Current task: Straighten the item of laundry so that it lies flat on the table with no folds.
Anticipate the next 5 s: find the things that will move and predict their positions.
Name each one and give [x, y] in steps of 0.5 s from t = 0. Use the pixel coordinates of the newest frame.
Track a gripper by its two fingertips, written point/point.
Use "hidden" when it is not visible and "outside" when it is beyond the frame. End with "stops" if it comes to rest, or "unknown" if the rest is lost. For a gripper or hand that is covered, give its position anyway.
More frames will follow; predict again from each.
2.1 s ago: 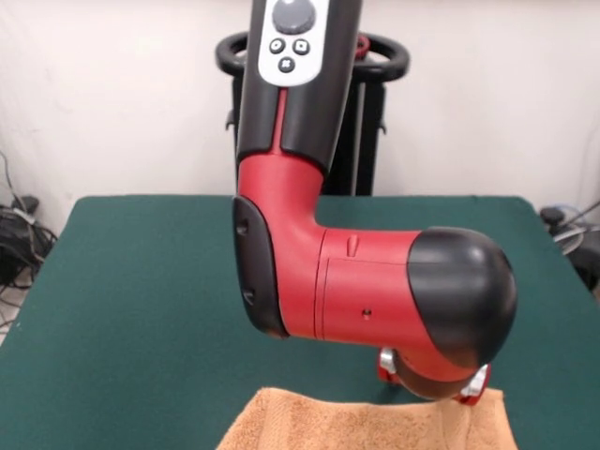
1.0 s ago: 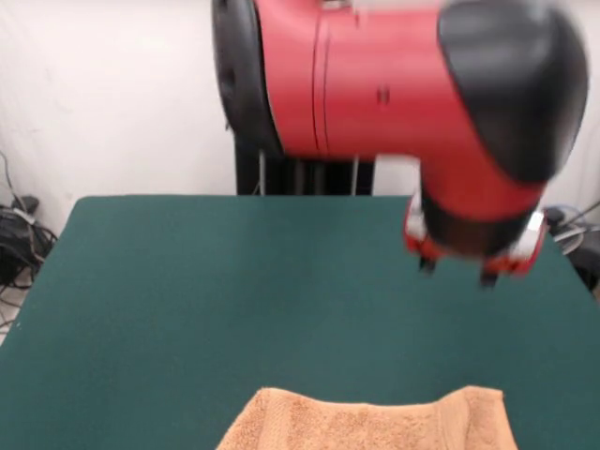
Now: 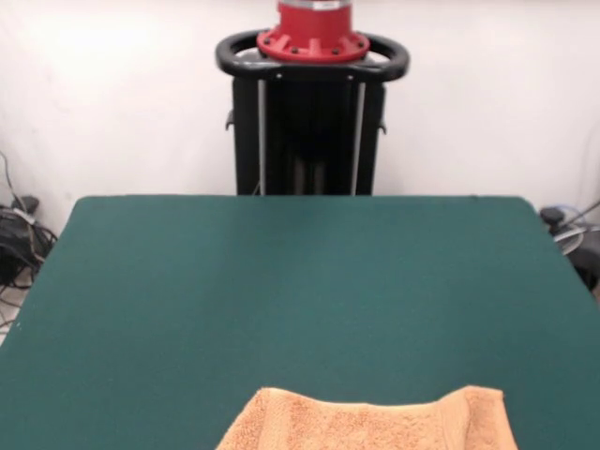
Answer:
gripper: outside outside outside/[555, 171] outside/[528, 261] [580, 266]/[508, 250] [554, 284]/[488, 267] [499, 340]/[444, 319] [472, 381]/[424, 360] [463, 391]/[418, 370] [466, 390]/[420, 368] [477, 417]/[426, 394]

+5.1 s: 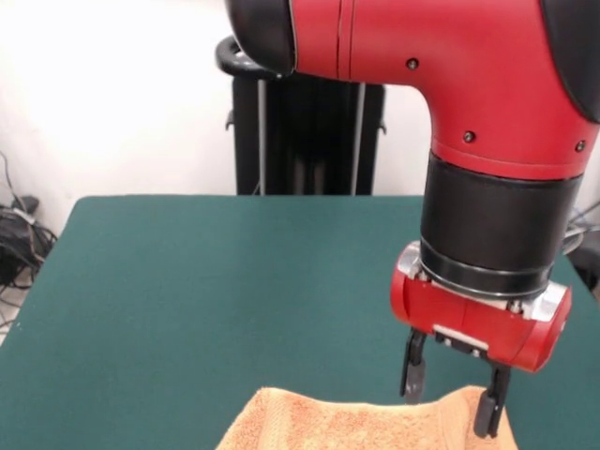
gripper: [478, 426]/[426, 403] outside/[416, 431] outside/[406, 448] outside outside outside/[435, 448] [573, 288]/[526, 274] outside/[562, 244] outside/[554, 330] [590, 391]/[544, 374] [582, 411]/[538, 394]

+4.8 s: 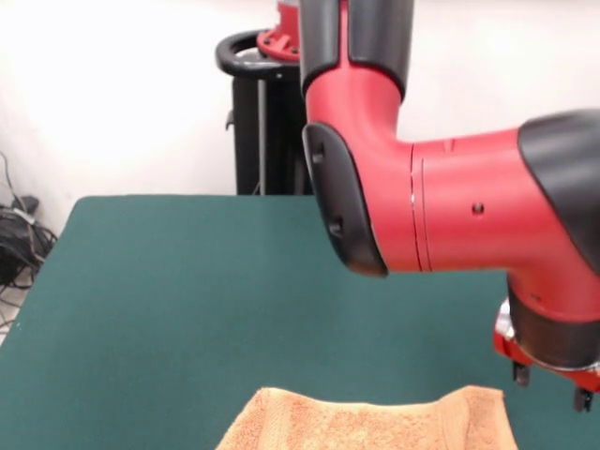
gripper: [583, 406]/[539, 388] [583, 417]/[539, 399] [591, 419]/[545, 402] [575, 373]/[528, 356] [545, 318]/[500, 301] [533, 340]/[489, 323] [520, 383]/[478, 364] [502, 427]/[462, 408] outside/[462, 433] outside/[467, 439] [521, 425]/[478, 406]

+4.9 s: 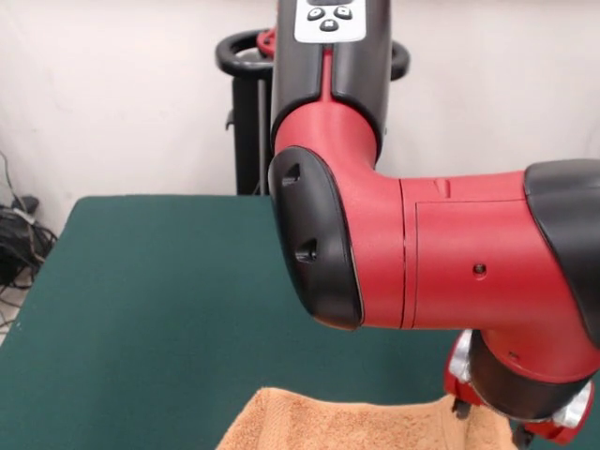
gripper: [518, 438]/[475, 419] [525, 373]/[483, 357] [520, 373]/[480, 357] [497, 396]/[459, 379] [470, 416]/[434, 403] [470, 416]/[434, 404] outside outside outside outside [479, 385]/[441, 374]

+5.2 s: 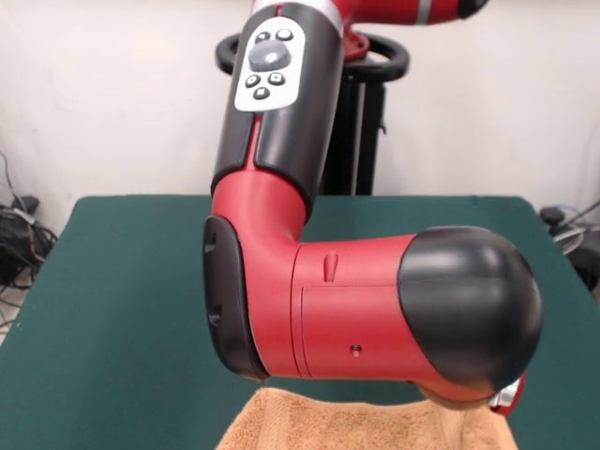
gripper: [477, 392]/[439, 380] [478, 418]/[440, 406] [480, 426]/[441, 414] [490, 423]/[450, 411] [490, 423]/[450, 411] [480, 425]/[443, 413] [471, 426]/[435, 414] [471, 426]/[435, 415] [471, 426]/[435, 415] [464, 425]/[441, 417] [452, 421]/[452, 421]

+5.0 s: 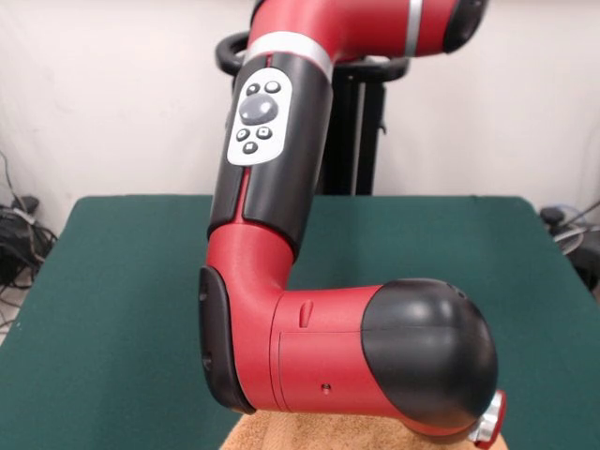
orange towel: [366, 425] [366, 425] [366, 425] [365, 423] [365, 417] [367, 414] [364, 415] [365, 402] [375, 382] [389, 370] [395, 366]
gripper: [452, 421]/[452, 421] [452, 421]/[452, 421] [452, 421]/[452, 421] [452, 405]/[452, 405] [445, 374]/[445, 374] [444, 360]/[444, 360] [437, 366]/[437, 366] [423, 325]/[423, 325] [427, 270]/[427, 270] [436, 234]/[436, 234] [443, 232]/[443, 232]

